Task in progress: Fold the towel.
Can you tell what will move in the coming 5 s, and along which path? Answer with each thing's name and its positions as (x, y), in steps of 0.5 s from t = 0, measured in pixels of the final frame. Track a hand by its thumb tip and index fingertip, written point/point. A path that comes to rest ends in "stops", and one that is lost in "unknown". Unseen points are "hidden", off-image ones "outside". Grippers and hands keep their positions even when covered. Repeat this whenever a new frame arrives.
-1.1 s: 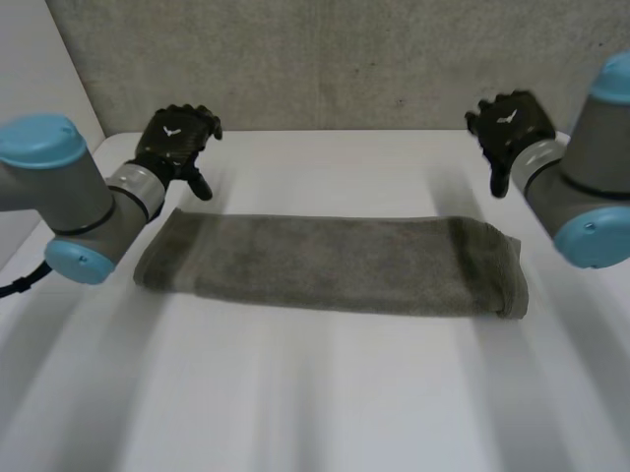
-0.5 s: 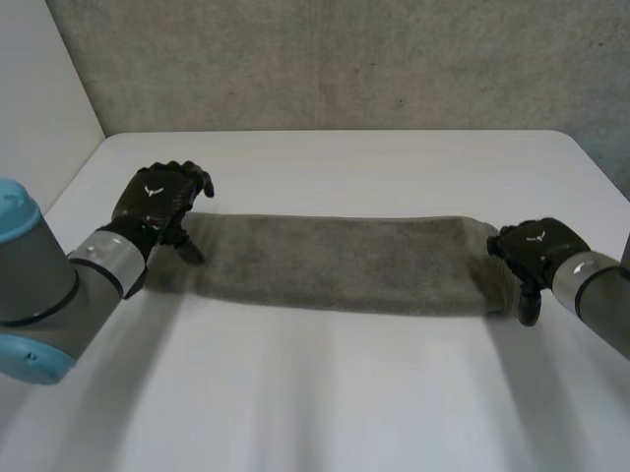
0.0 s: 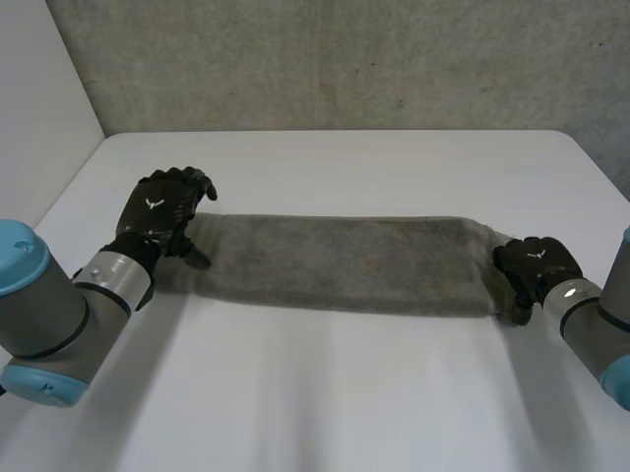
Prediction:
gray towel: (340, 265) (351, 270) (363, 276) (372, 281) (372, 278) (371, 277) (366, 275) (363, 274) (363, 274) (364, 274) (369, 281)
left robot hand: (206, 265)/(214, 198) (205, 265)/(213, 198) (204, 266)/(212, 198) (207, 268)/(217, 199) (245, 280)/(262, 209) (320, 307)/(349, 237) (282, 295)/(298, 228) (261, 291)/(273, 229) (266, 299)/(284, 245) (272, 308)/(296, 261) (257, 295)/(283, 231)
right robot hand: (519, 320)/(497, 262) (442, 308)/(420, 256) (365, 296)/(342, 250) (322, 281)/(296, 234) (407, 275)/(370, 200) (451, 341)/(415, 262) (452, 335)/(419, 264) (456, 330)/(425, 267) (463, 328)/(433, 272) (471, 325)/(442, 276) (446, 322)/(420, 274)

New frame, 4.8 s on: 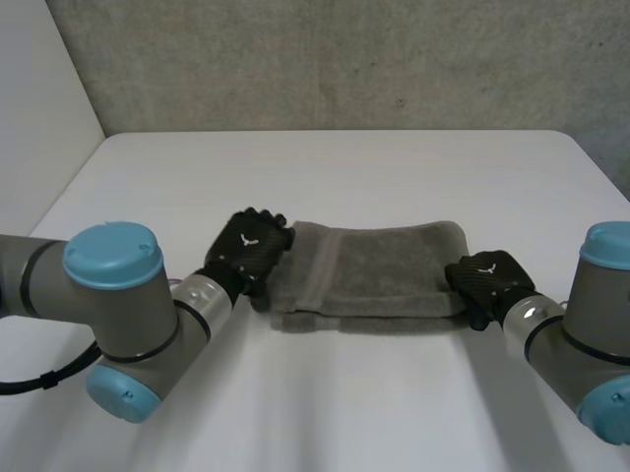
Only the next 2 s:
gray towel: (367, 276) (372, 288) (368, 298) stops
left robot hand: (261, 306)/(291, 242) (251, 280)/(270, 214) (249, 269)/(264, 202) (296, 267)/(309, 196) (342, 319)/(353, 254)
right robot hand: (477, 325)/(451, 277) (399, 318)/(373, 270) (333, 340)/(304, 292) (414, 324)/(383, 250) (418, 330)/(392, 251)

